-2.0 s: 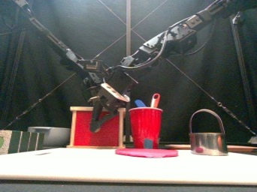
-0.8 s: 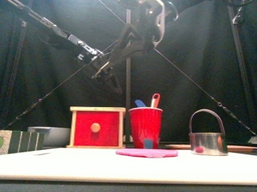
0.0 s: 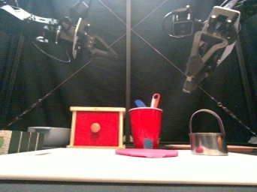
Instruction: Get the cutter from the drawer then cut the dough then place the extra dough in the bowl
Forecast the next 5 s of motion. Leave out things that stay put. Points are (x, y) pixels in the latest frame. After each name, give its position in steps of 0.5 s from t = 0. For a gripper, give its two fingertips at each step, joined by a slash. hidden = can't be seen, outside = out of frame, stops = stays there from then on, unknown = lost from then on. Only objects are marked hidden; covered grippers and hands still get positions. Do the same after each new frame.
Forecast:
metal cutter with handle: (208, 135) (208, 135) (208, 135) (197, 129) (160, 116) (148, 128) (148, 128) (148, 129) (146, 130) stops
left gripper: (116, 57)/(116, 58) (104, 53)/(103, 55) (98, 56)/(97, 59) (99, 71)/(98, 74) (98, 77)/(97, 80) (95, 82)/(94, 84) (94, 83)/(93, 86) (93, 85)/(92, 88) (93, 87)/(91, 89) stops
right gripper: (188, 79)/(186, 92) (196, 100)/(194, 108) (202, 116)/(199, 121) (192, 116)/(191, 116) (156, 103)/(156, 104) (146, 113)/(145, 112) (146, 114)/(145, 113) (144, 115)/(144, 114) (142, 116)/(142, 115) (143, 122)/(143, 118) (140, 98)/(138, 105)

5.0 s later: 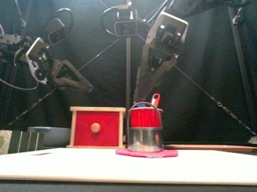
left gripper: (92, 88)/(91, 90) (104, 74)/(102, 77) (119, 75)/(117, 79) (129, 85)/(126, 94) (133, 98)/(128, 107) (135, 104)/(129, 112) (136, 110)/(131, 116) (137, 118)/(133, 120) (137, 124)/(135, 124) (135, 128)/(133, 128) (136, 129)/(134, 128)
right gripper: (140, 97)/(137, 104) (156, 69)/(149, 81) (156, 93)/(152, 97) (164, 111)/(159, 111) (162, 114)/(156, 115) (159, 118)/(154, 118) (158, 122)/(154, 121) (157, 124)/(154, 124) (156, 127)/(153, 125) (153, 127)/(151, 126) (156, 129)/(153, 128)

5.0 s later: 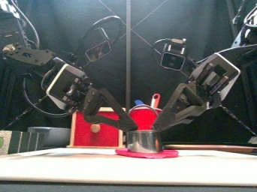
right gripper: (156, 129)/(153, 128) (156, 130)/(154, 129) (157, 131)/(154, 130) (156, 132)/(154, 131) (155, 132)/(153, 131) (154, 132)/(152, 131) (152, 131)/(150, 130) stops

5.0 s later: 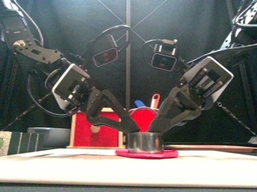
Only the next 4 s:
metal cutter with handle: (145, 134) (144, 132) (140, 130) stops
flat pink dough: (147, 154) (146, 152) (144, 148) (140, 152) stops
left gripper: (139, 131)/(137, 130) (137, 130)/(135, 130) (134, 131)/(131, 130) (138, 125)/(134, 126) (144, 111)/(138, 114) (128, 108)/(124, 110) (119, 115)/(116, 116) (119, 133)/(117, 133) (118, 148)/(117, 147)
right gripper: (151, 131)/(149, 130) (150, 129)/(147, 128) (147, 125)/(143, 126) (149, 127)/(146, 128) (146, 118)/(143, 122) (148, 104)/(145, 108) (147, 97)/(144, 102) (143, 98)/(140, 103) (140, 99)/(137, 103)

